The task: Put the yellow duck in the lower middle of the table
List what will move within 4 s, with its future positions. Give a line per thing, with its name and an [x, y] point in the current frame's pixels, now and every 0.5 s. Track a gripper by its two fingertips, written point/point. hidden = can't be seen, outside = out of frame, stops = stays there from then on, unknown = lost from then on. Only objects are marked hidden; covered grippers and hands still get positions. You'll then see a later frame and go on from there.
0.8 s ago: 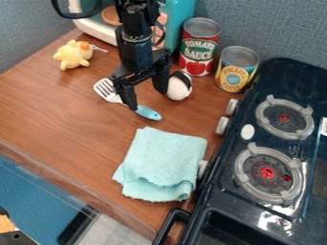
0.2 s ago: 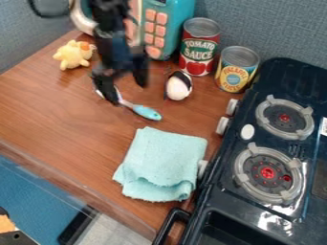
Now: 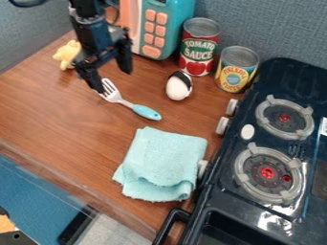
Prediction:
yellow plush duck: [74, 55] [74, 55] [74, 55] [74, 55] [75, 56] [72, 39] [66, 52] [68, 91] [69, 130]
black robot gripper: [102, 93]/[128, 74] [66, 57]/[85, 36] [71, 60]/[79, 41] [77, 64]/[72, 47] [77, 65]/[73, 53] [73, 46]/[70, 38] [64, 61]/[66, 49] [64, 100]/[70, 84] [63, 138]/[72, 121]

